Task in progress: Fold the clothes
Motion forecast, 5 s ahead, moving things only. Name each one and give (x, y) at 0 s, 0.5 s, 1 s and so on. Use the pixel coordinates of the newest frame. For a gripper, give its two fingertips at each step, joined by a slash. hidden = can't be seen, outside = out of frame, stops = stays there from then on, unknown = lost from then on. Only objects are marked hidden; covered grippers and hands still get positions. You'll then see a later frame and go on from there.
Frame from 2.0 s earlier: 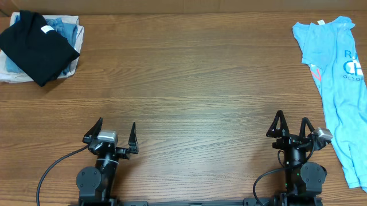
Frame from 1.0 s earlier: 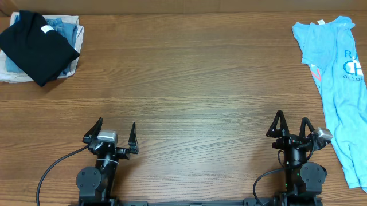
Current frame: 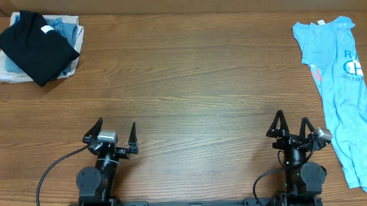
robot's right gripper: (279, 112)/(304, 119) (279, 112)/(304, 119) (279, 112)/(304, 119) (279, 112)/(304, 119) (268, 114)/(285, 117) (260, 122)/(272, 112) (281, 96)/(306, 90) (300, 24)/(325, 38) (310, 29)/(334, 40) (302, 52)/(323, 56) (302, 57)/(320, 59)

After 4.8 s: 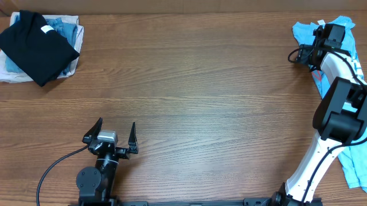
light blue printed t-shirt: (342, 92) (335, 93) (329, 95) (322, 96) (306, 96) (292, 93) (283, 92) (252, 95) (221, 99) (216, 95) (218, 89)
robot's right gripper: (301, 56)/(320, 58) (310, 57)/(312, 58) (306, 45)/(308, 46) (279, 46)/(280, 46) (249, 50)/(251, 51) (240, 54)/(241, 54) (225, 51)/(225, 51) (181, 57)/(181, 57) (145, 85)/(146, 85) (158, 60)/(158, 60) (251, 6)/(254, 6)

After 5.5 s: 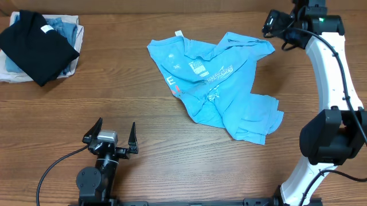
light blue printed t-shirt: (220, 82) (220, 82) (220, 82) (220, 82) (220, 82) (220, 82) (220, 82) (222, 84) (228, 85) (231, 86) (231, 86)
robot's right gripper: (263, 29)/(289, 39) (234, 57)/(262, 68) (218, 92)/(248, 102) (202, 115)/(225, 130) (202, 117)/(220, 136) (207, 120)/(222, 138) (213, 117)/(227, 135) (234, 121)/(250, 138) (262, 120)/(281, 136) (257, 111)/(280, 125) (264, 116)/(266, 117)

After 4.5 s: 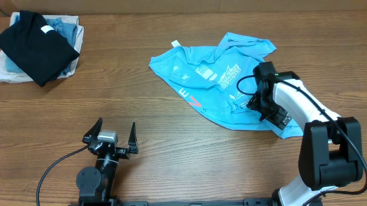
light blue printed t-shirt: (231, 86) (231, 86) (233, 80) stops
robot's right gripper: (257, 111)/(280, 125) (264, 116)/(266, 117) (276, 63)/(277, 63) (295, 61)/(316, 79) (302, 94)/(319, 114) (298, 97)/(308, 111) (295, 106)/(302, 115) (302, 113)/(302, 113) (302, 96)/(312, 109) (298, 103)/(306, 112) (300, 108)/(300, 108)

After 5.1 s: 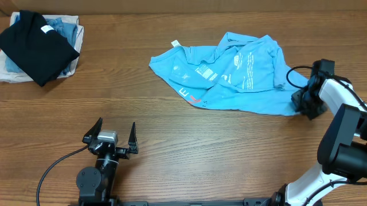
light blue printed t-shirt: (234, 77) (243, 83) (252, 89) (257, 93) stops
robot's left gripper: (103, 119)/(133, 122) (103, 119)/(133, 122) (103, 119)/(133, 122) (103, 119)/(133, 122) (114, 113)/(144, 125) (129, 94)/(156, 116) (171, 71)/(184, 88) (192, 72)/(223, 81) (181, 73)/(205, 65) (186, 90)/(206, 82) (184, 89)/(204, 82)
robot's right gripper: (301, 111)/(302, 112) (344, 104)/(344, 105) (339, 103)/(353, 131) (315, 102)/(327, 131) (310, 105)/(322, 133) (310, 102)/(321, 130) stops

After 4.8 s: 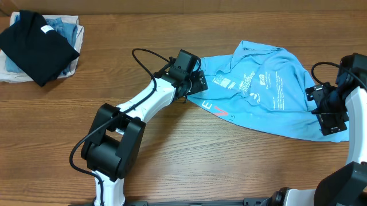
robot's left gripper: (184, 89)/(204, 82) (185, 89)/(204, 83) (185, 92)/(203, 86) (188, 92)/(203, 87) (187, 88)/(203, 83) (187, 92)/(202, 88) (190, 91)/(199, 89) (194, 89)/(194, 89) (187, 91)/(197, 88) stops

